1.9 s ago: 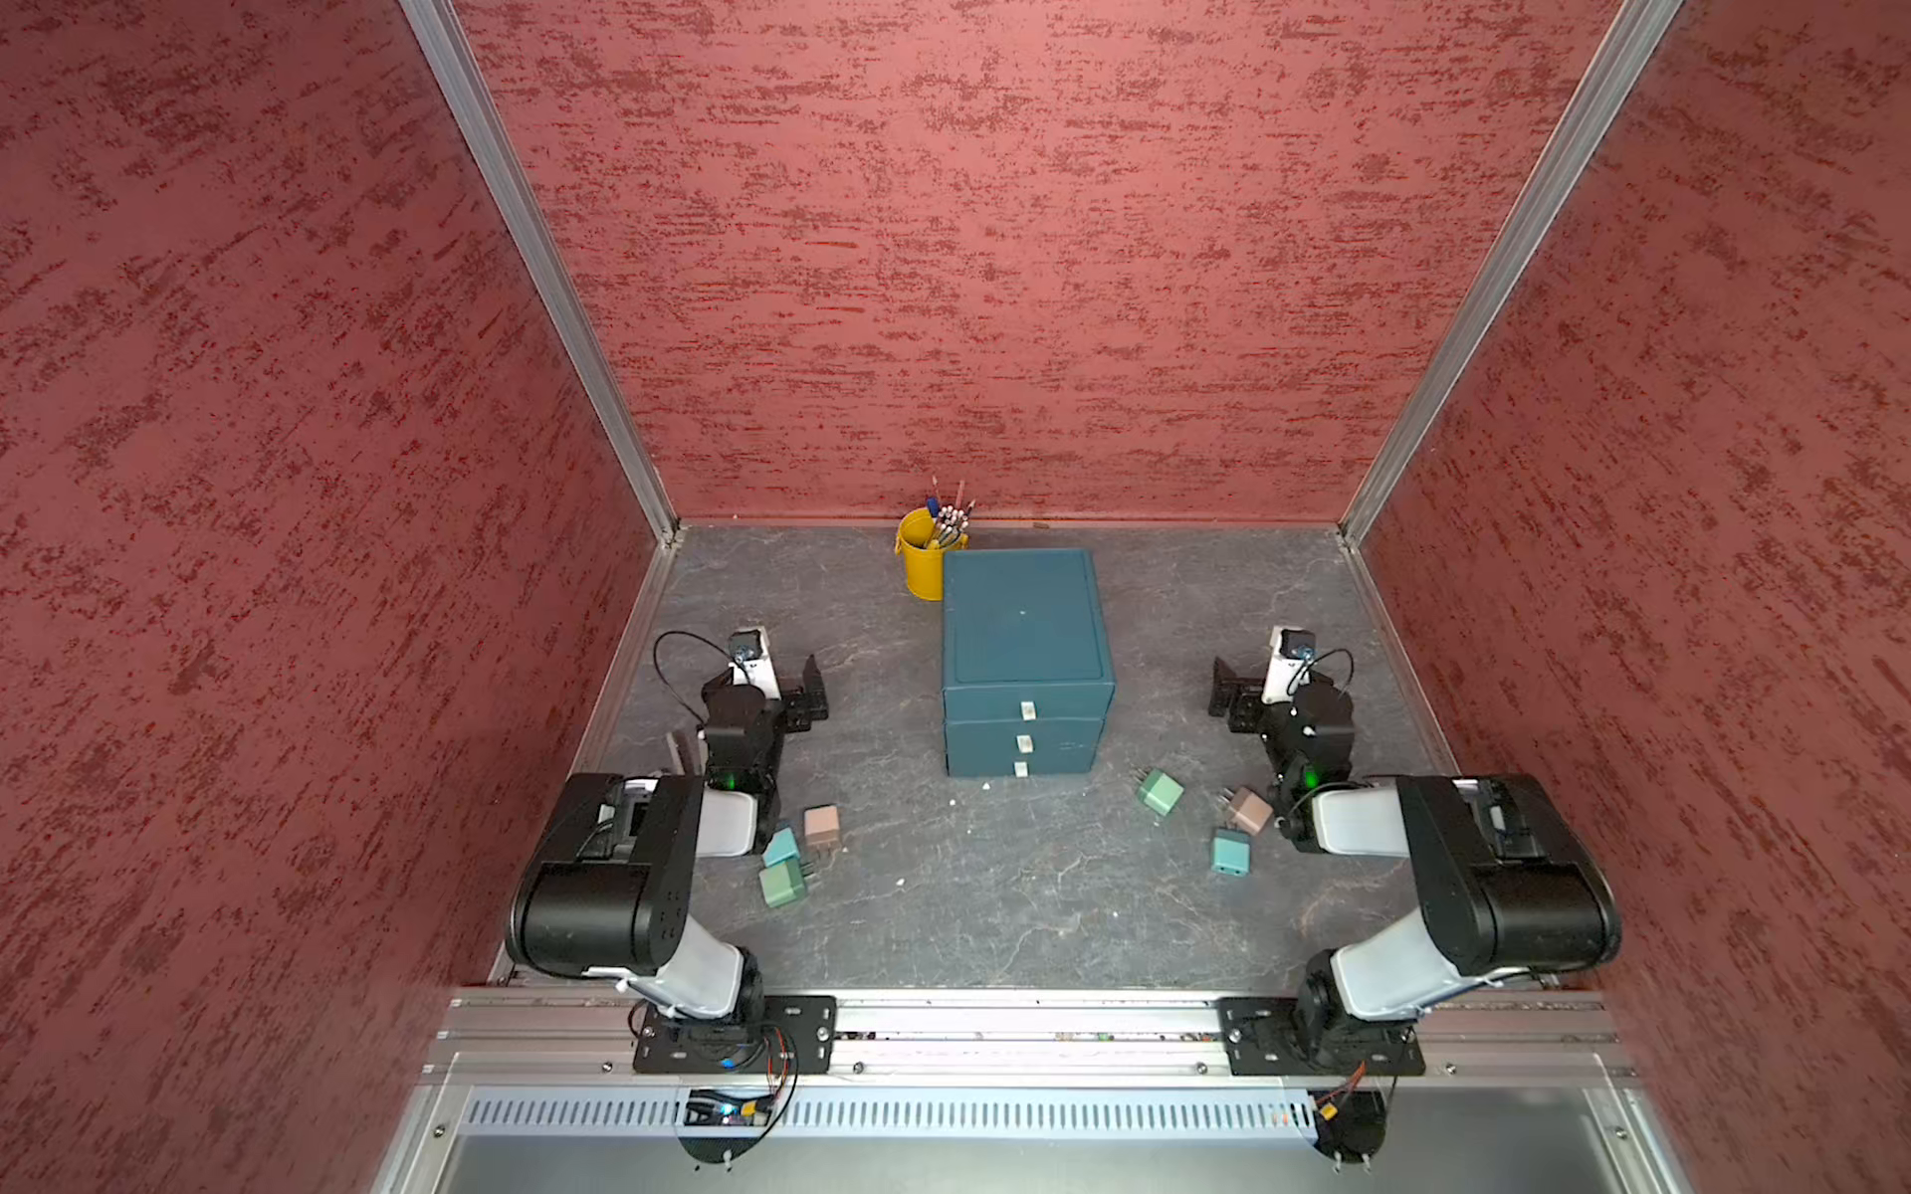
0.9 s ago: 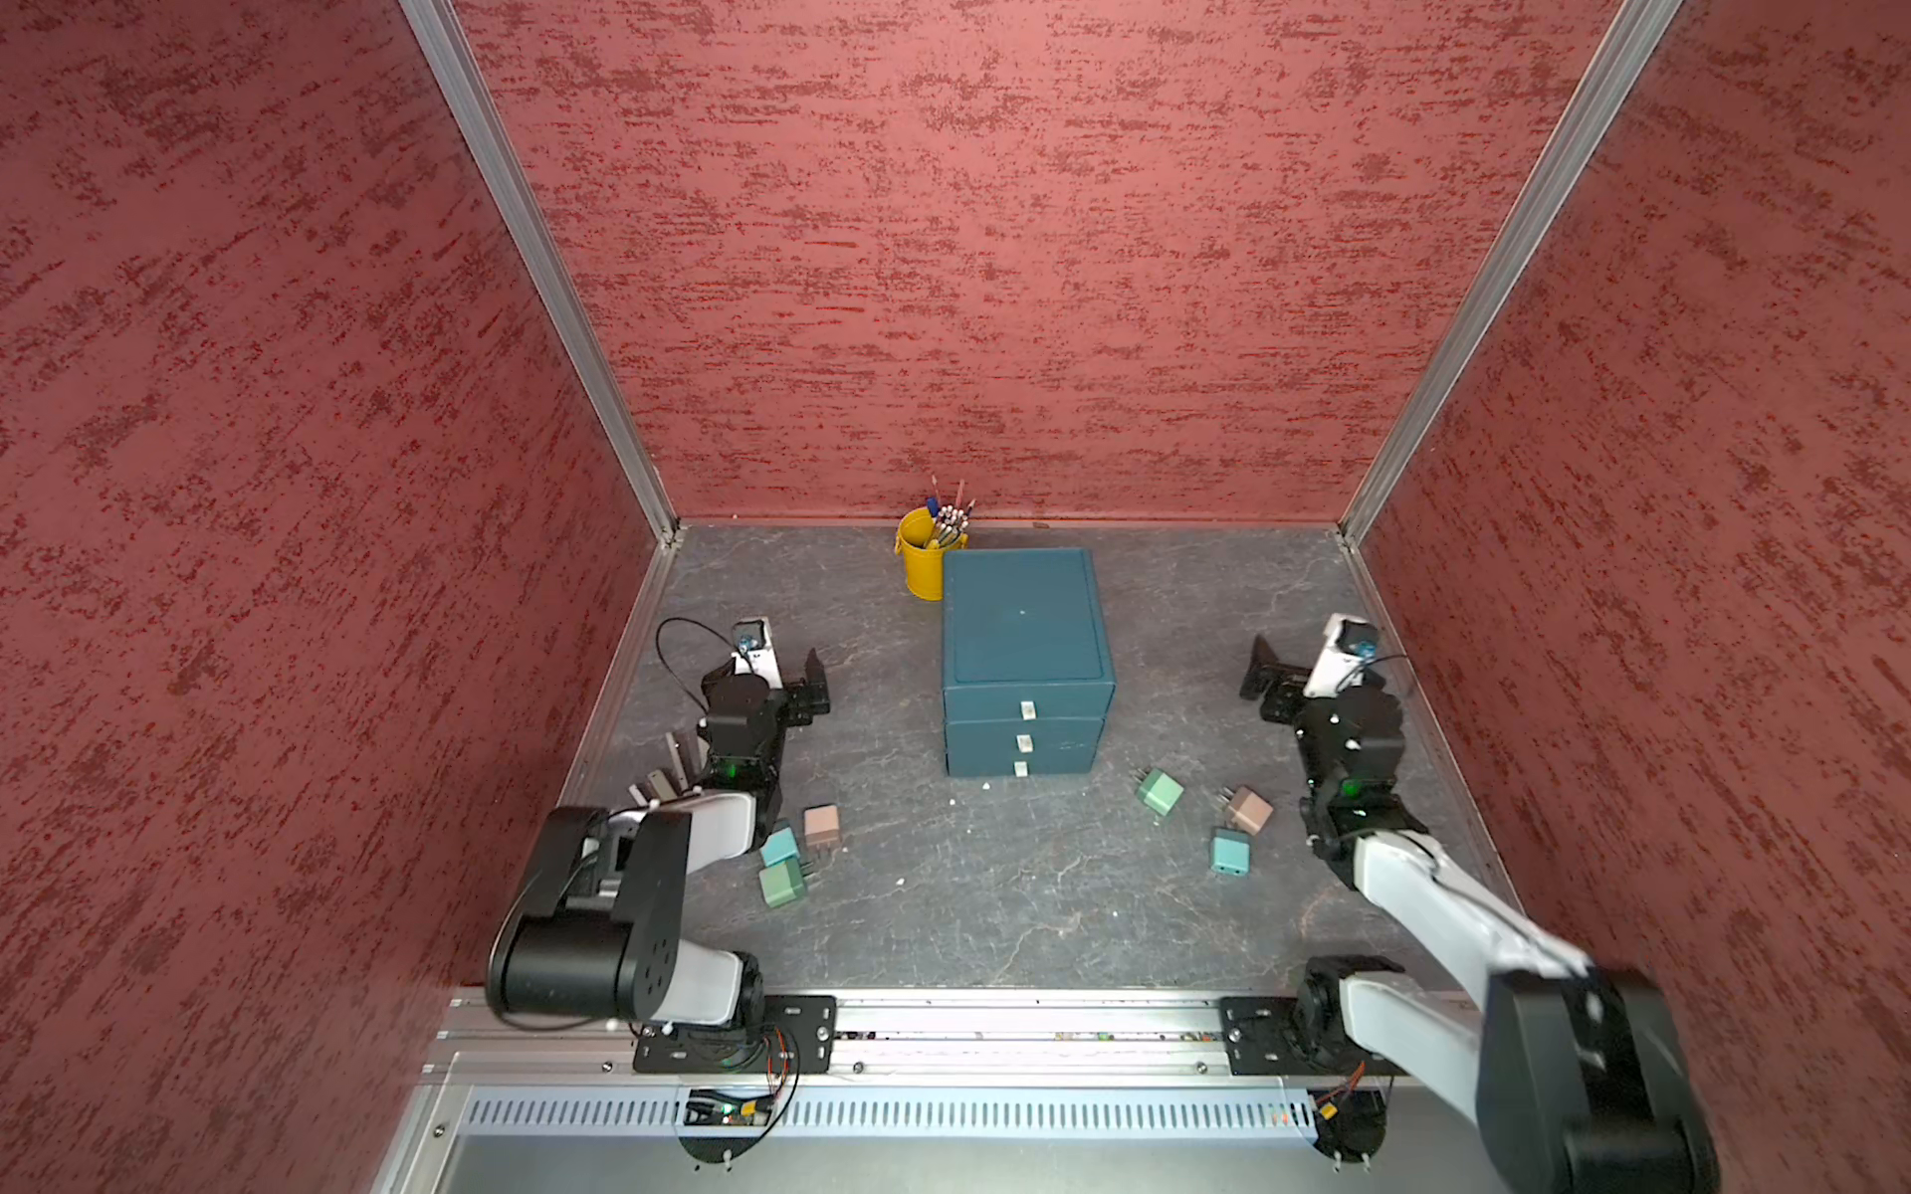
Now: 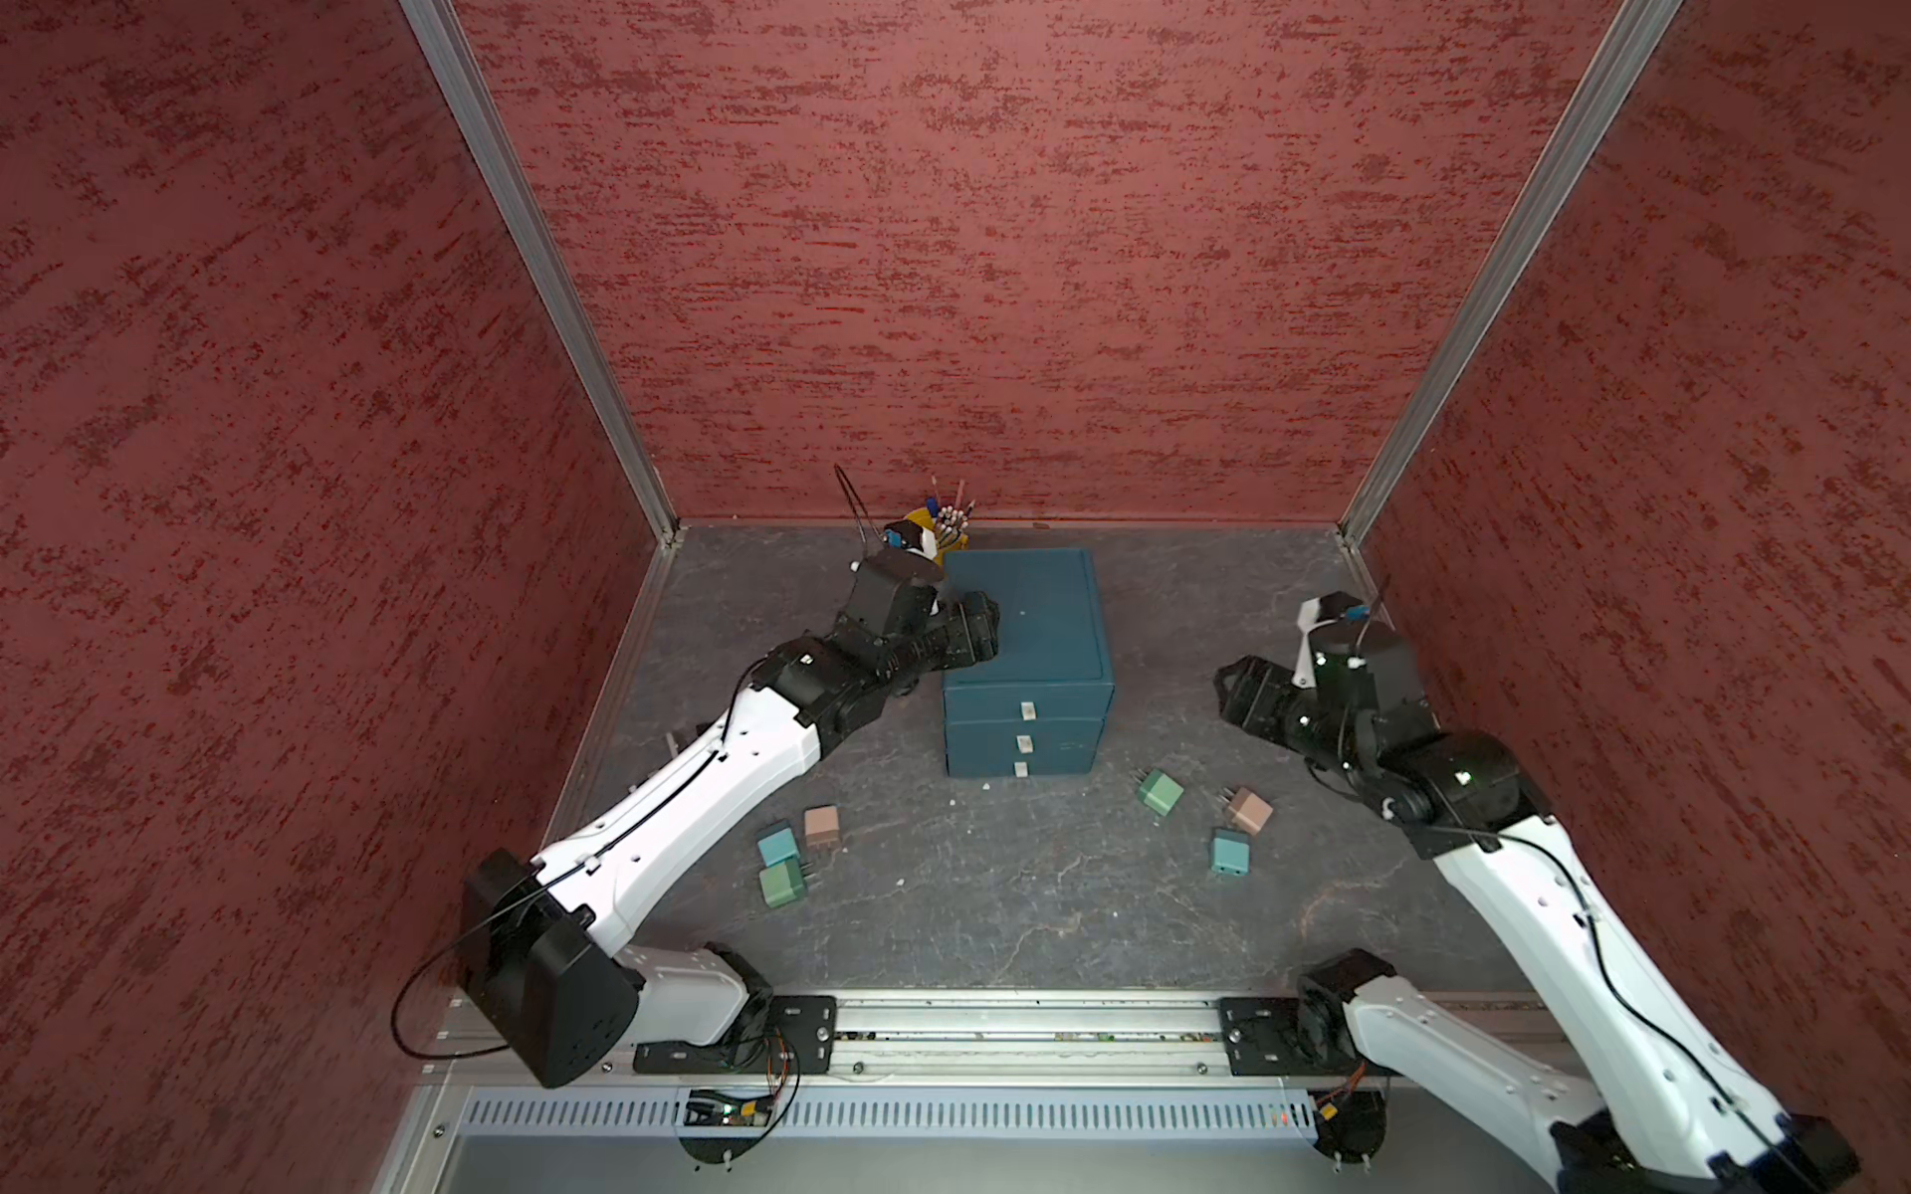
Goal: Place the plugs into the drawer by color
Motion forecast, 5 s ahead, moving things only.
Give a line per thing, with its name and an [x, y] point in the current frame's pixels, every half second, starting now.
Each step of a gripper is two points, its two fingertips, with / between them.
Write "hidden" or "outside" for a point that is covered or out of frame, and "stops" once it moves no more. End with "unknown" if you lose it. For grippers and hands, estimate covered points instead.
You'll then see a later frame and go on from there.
teal top drawer: [1024, 639] [1024, 639] [1024, 639] [1024, 639] [1025, 643] [1028, 671] [1031, 698] [1033, 713] stops
robot's left gripper: [937, 621]/[997, 611] [942, 657]/[993, 649] [942, 655]/[987, 648] [941, 653]/[984, 648] [940, 653]/[982, 648] [941, 651]/[978, 646] [943, 645]/[977, 640] [941, 643]/[974, 638] [931, 647]/[967, 641] [928, 651]/[967, 645] [925, 664]/[965, 658]
robot's right gripper: [1220, 674]/[1273, 695] [1021, 748]/[1070, 744] [1016, 720]/[1051, 720] [1015, 712]/[1040, 713] [1020, 710]/[1035, 711] [1025, 721]/[1028, 721] [1041, 789]/[1045, 788] [1027, 813]/[1076, 797] [1211, 734]/[1303, 749] [1228, 821]/[1299, 858] [1209, 837]/[1258, 863]

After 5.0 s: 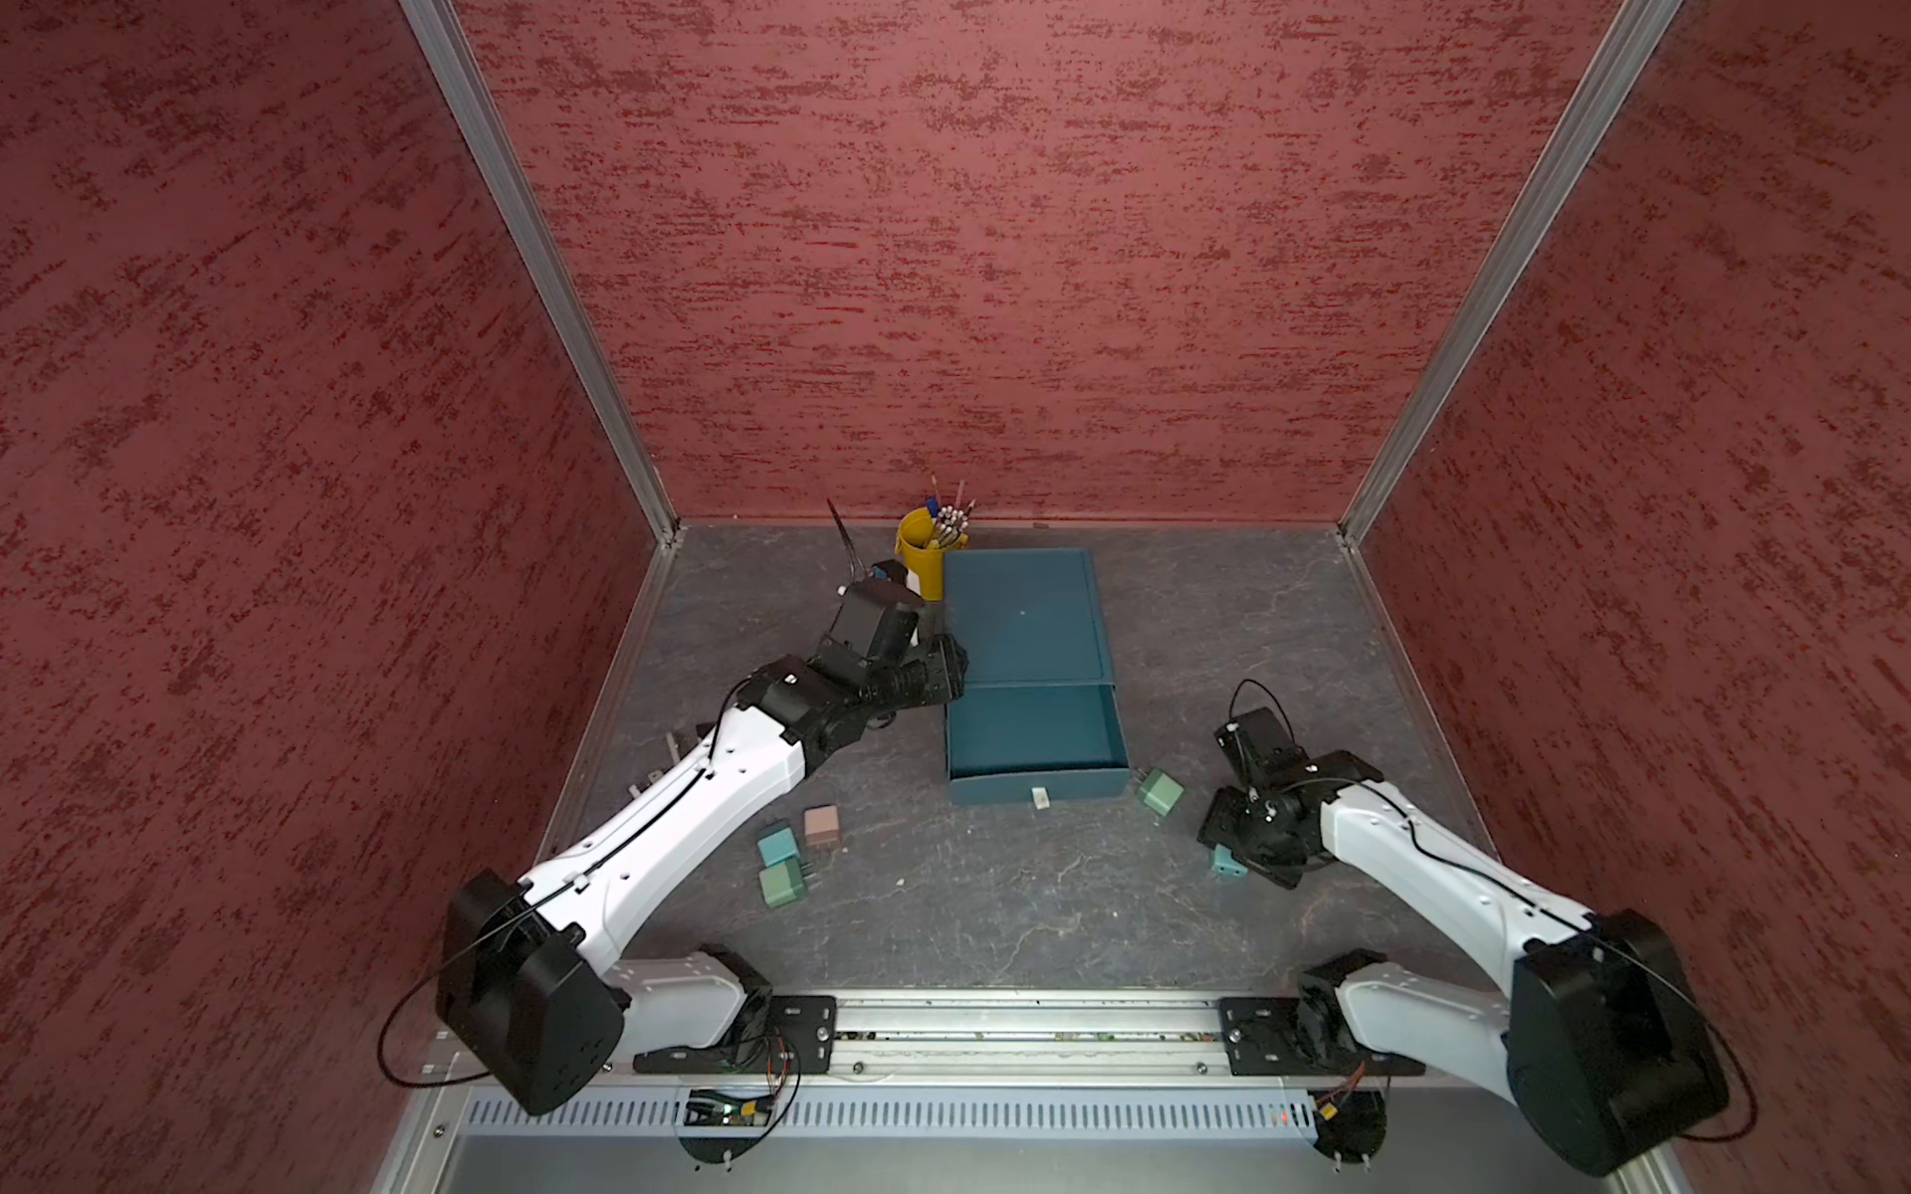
blue plug: [1230, 854] [1228, 854] hidden [1078, 719] hidden [1021, 752] stops
robot's left gripper: [925, 664]/[965, 658] [926, 664]/[966, 658] [925, 663]/[966, 658] [924, 662]/[963, 656] [916, 661]/[956, 654] [917, 661]/[956, 654] [894, 636]/[941, 627] [725, 741]/[786, 713] [726, 853]/[780, 811] [737, 877]/[788, 835] [746, 871]/[786, 829]
robot's right gripper: [1209, 837]/[1258, 863] [1211, 840]/[1245, 858] [1221, 772]/[1258, 787] [1087, 709]/[1126, 706] [1017, 734]/[1055, 727] [1010, 730]/[1072, 719] [1072, 640]/[1136, 640] [1075, 587]/[1133, 589] [1068, 551]/[1127, 554] [1024, 584]/[1074, 584] [1039, 593]/[1087, 592]

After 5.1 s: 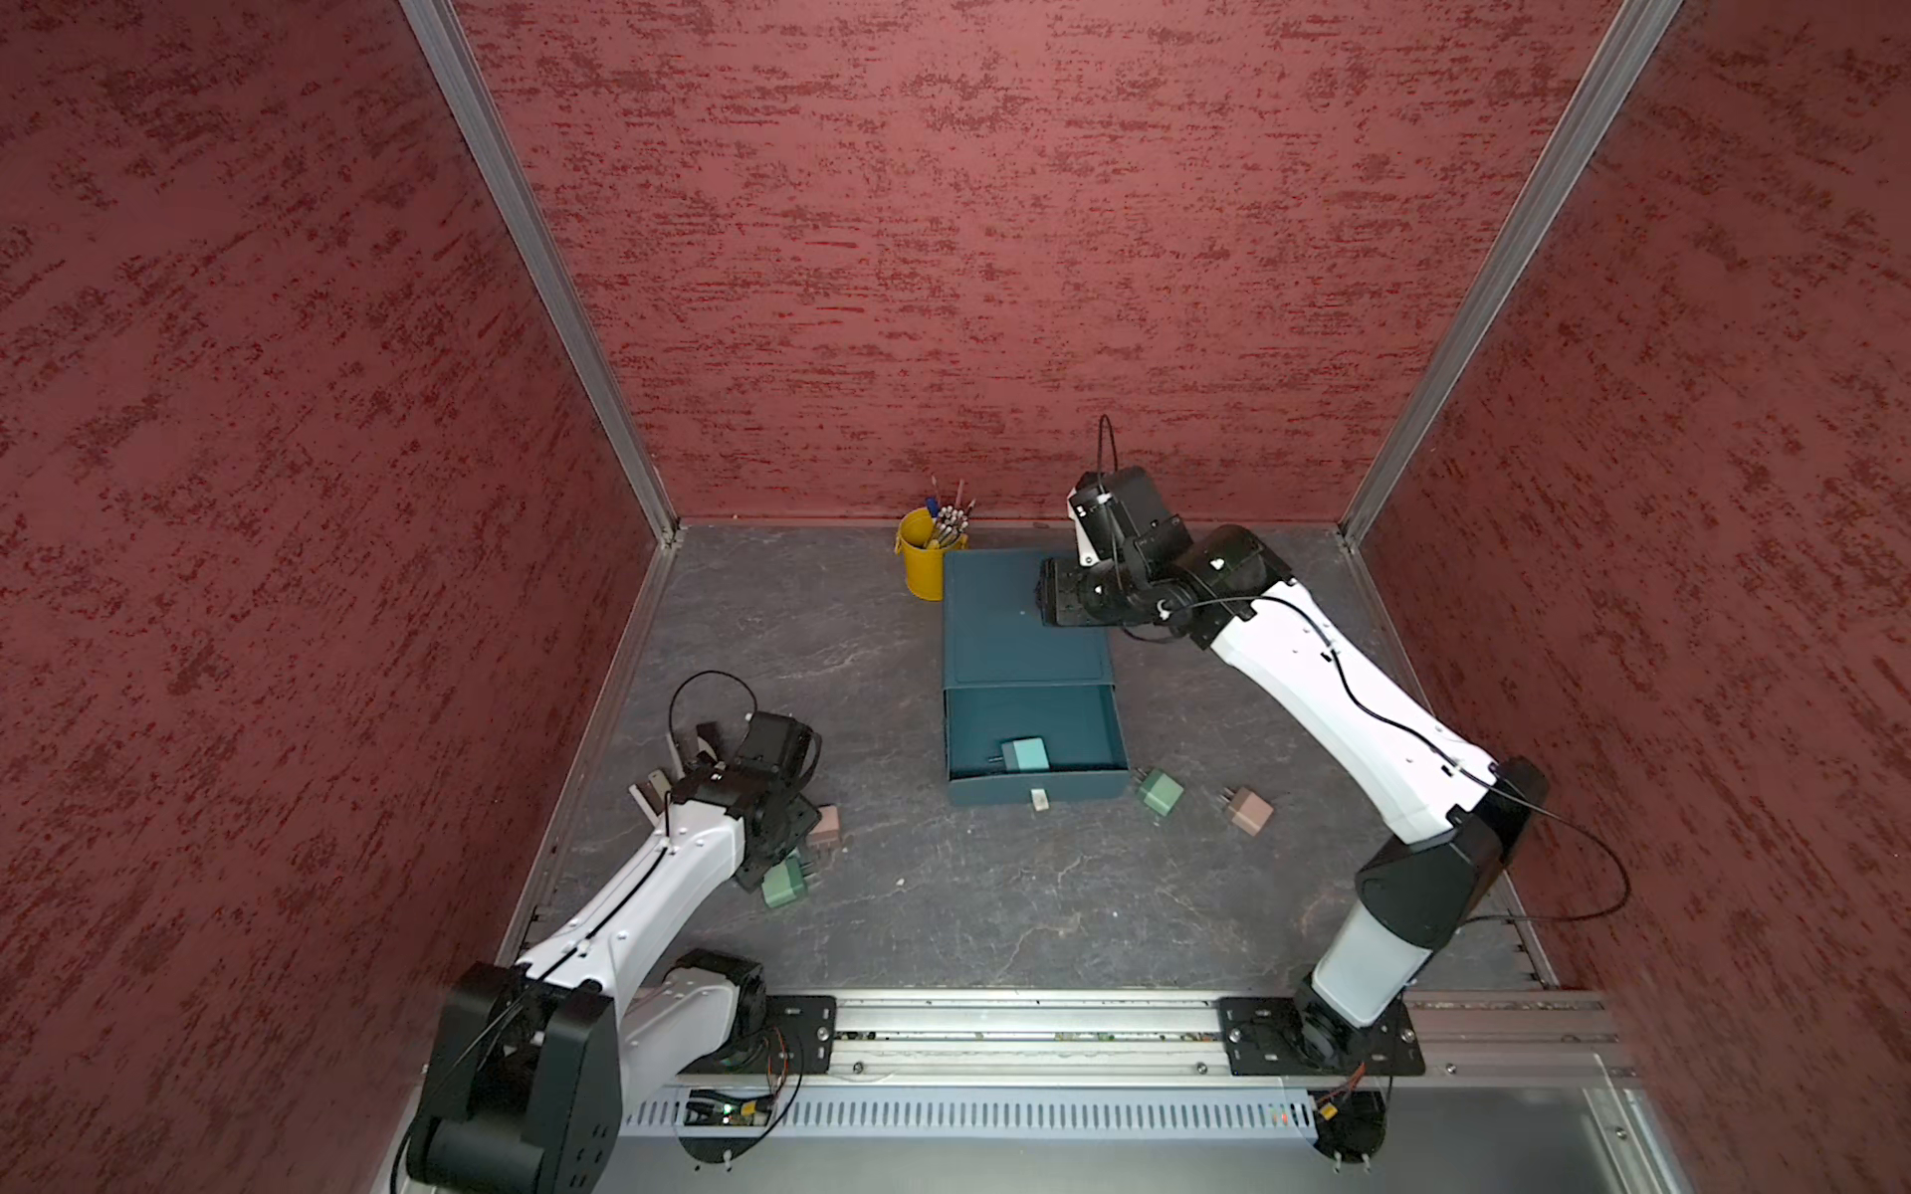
robot's left gripper: [756, 862]/[794, 822] [777, 855]/[812, 824] [775, 840]/[802, 816] [828, 664]/[864, 649] [1015, 702]/[1055, 711] [1015, 714]/[1053, 723] [1006, 709]/[1071, 724] [923, 640]/[987, 639] [917, 673]/[968, 669] stops
robot's right gripper: [1040, 592]/[1088, 591] [1041, 598]/[1089, 596] [1054, 604]/[1103, 603] [1144, 636]/[1195, 641] [1192, 703]/[1243, 714] [1193, 718]/[1243, 728] [1179, 723]/[1236, 731] [1121, 759]/[1171, 747] [998, 854]/[1046, 819] [986, 832]/[1044, 803] [976, 795]/[1040, 771]

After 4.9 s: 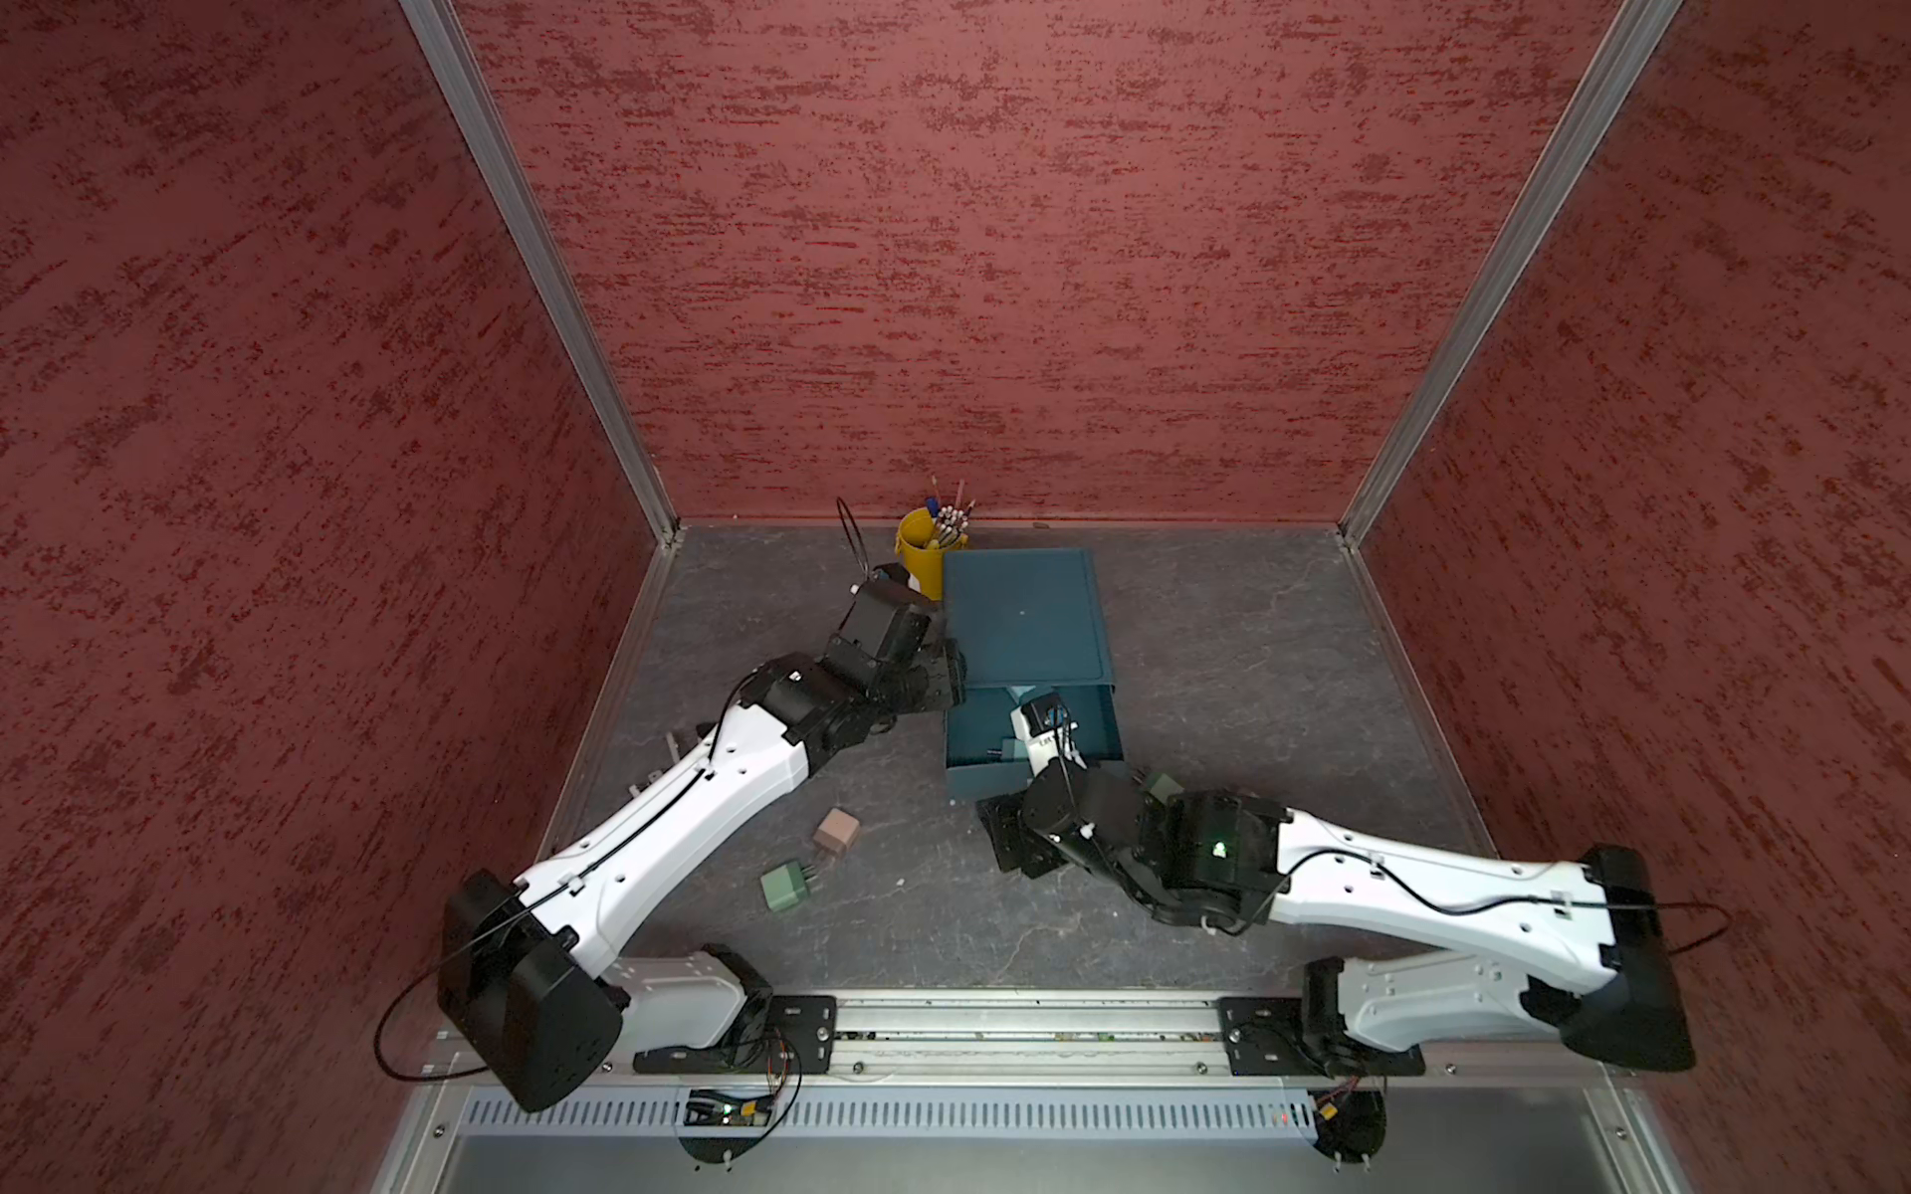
teal top drawer: [1030, 701] [1025, 654] [1024, 640] stops
teal middle drawer: hidden [1021, 675] [1021, 675] [1021, 675] [1021, 675] [1021, 675] [1021, 675] [1021, 675] [1021, 677] [1022, 694] [1026, 731]
robot's right gripper: [980, 806]/[1043, 780] [973, 732]/[1037, 714] [966, 710]/[1029, 695] [973, 707]/[1035, 692] [1048, 768]/[1096, 773] [1014, 763]/[1041, 772] [1012, 749]/[1031, 758] [1014, 747]/[1028, 754] [1020, 747]/[1021, 748] [1016, 776]/[1018, 776] [1032, 837]/[1034, 837]

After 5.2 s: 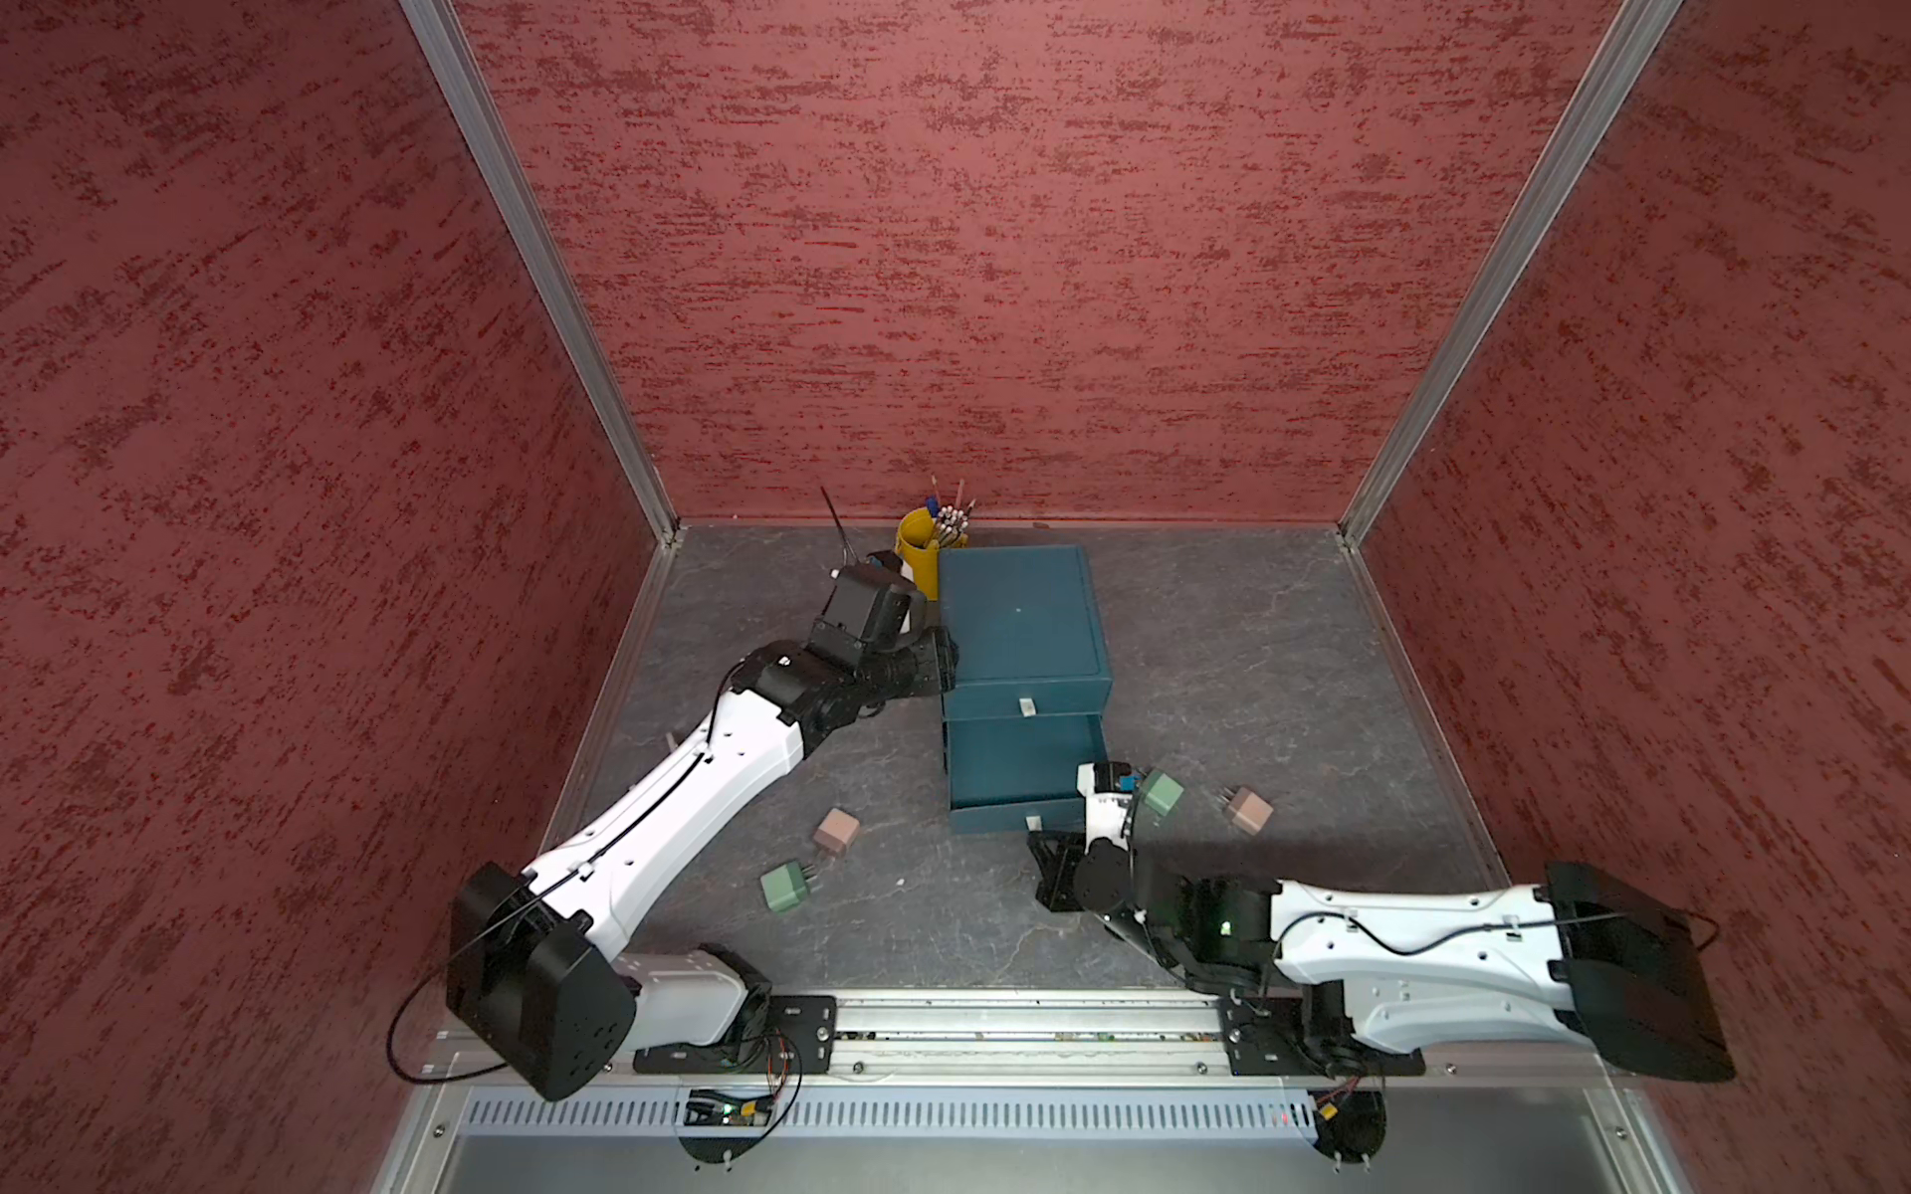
pink plug: [1248, 809] [1248, 809] [1248, 809] [1248, 809] [1247, 808] [1250, 805] [1257, 803] hidden hidden [1066, 790] [1066, 791]
robot's left gripper: [910, 658]/[955, 653] [908, 658]/[954, 653] [896, 634]/[945, 628] [887, 658]/[936, 652] [888, 661]/[937, 655] [890, 660]/[939, 654] [904, 667]/[957, 660] [912, 665]/[962, 658] [912, 667]/[961, 659] [888, 669]/[943, 660] [808, 819]/[879, 800]
robot's right gripper: [1031, 839]/[1033, 839] [1045, 805]/[1109, 806] [1217, 738]/[1291, 774] [1227, 787]/[1284, 828] [1233, 791]/[1273, 822] [1233, 787]/[1264, 812] [1215, 747]/[1252, 765] [1092, 766]/[1132, 765] [1039, 761]/[1091, 758] [1071, 732]/[1129, 730] [1113, 733]/[1176, 737]

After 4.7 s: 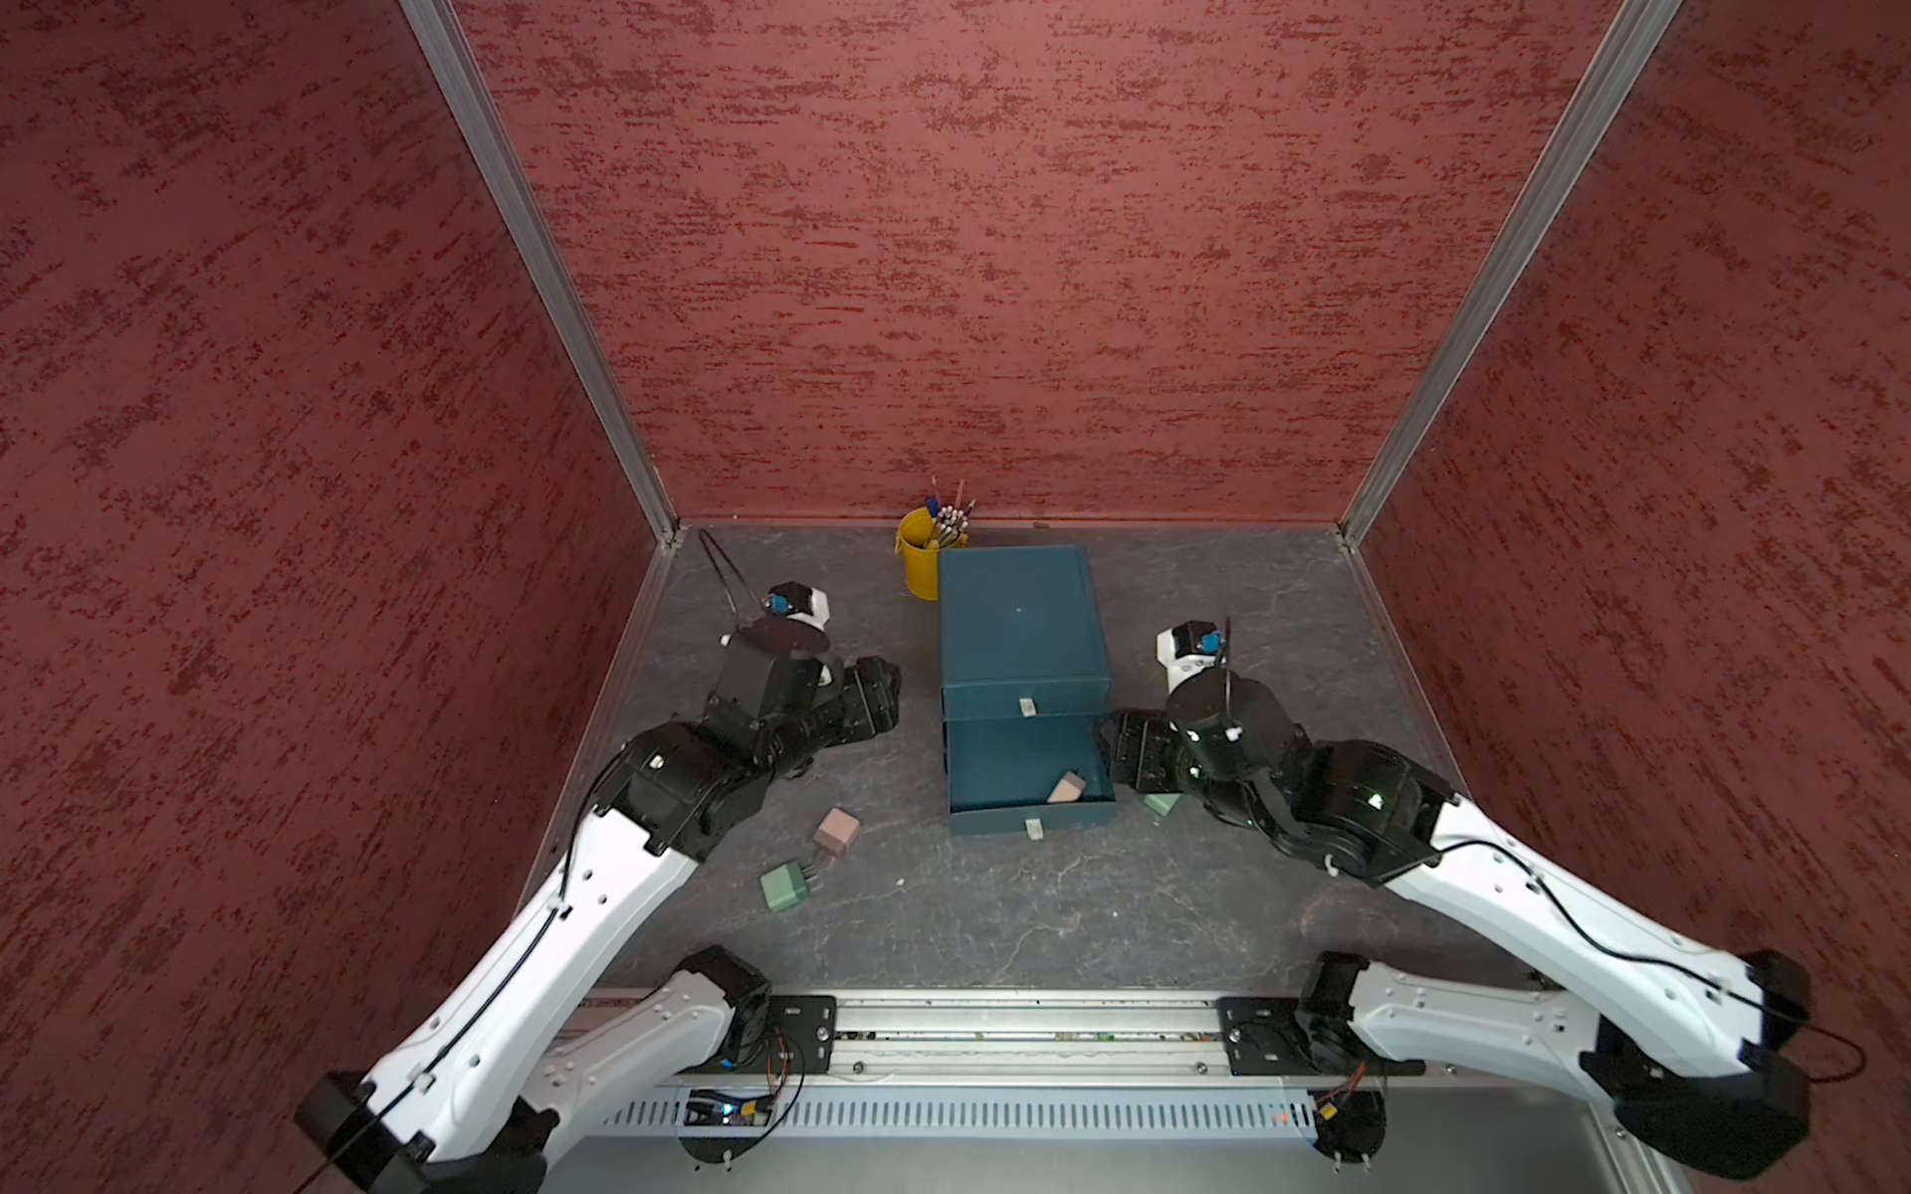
pink plug: [836, 830] hidden [836, 830] [836, 830] [836, 830] hidden hidden hidden hidden [1006, 785] [1006, 785]
robot's left gripper: [841, 687]/[900, 675] [817, 833]/[887, 815] [813, 820]/[876, 801] [813, 832]/[870, 815] [836, 839]/[889, 827] [841, 825]/[873, 818] [853, 749]/[889, 742] [970, 732]/[1008, 737] [990, 747]/[1044, 756] [969, 693]/[1043, 703] [867, 613]/[938, 601]
robot's right gripper: [1092, 727]/[1151, 727] [1116, 737]/[1177, 743] [1127, 744]/[1187, 751] [1127, 744]/[1187, 751] [1127, 743]/[1187, 751] [1130, 744]/[1184, 750] [1130, 739]/[1177, 743] [1129, 751]/[1169, 752] [1142, 762]/[1184, 763] [1114, 786]/[1165, 778] [1072, 838]/[1125, 818]

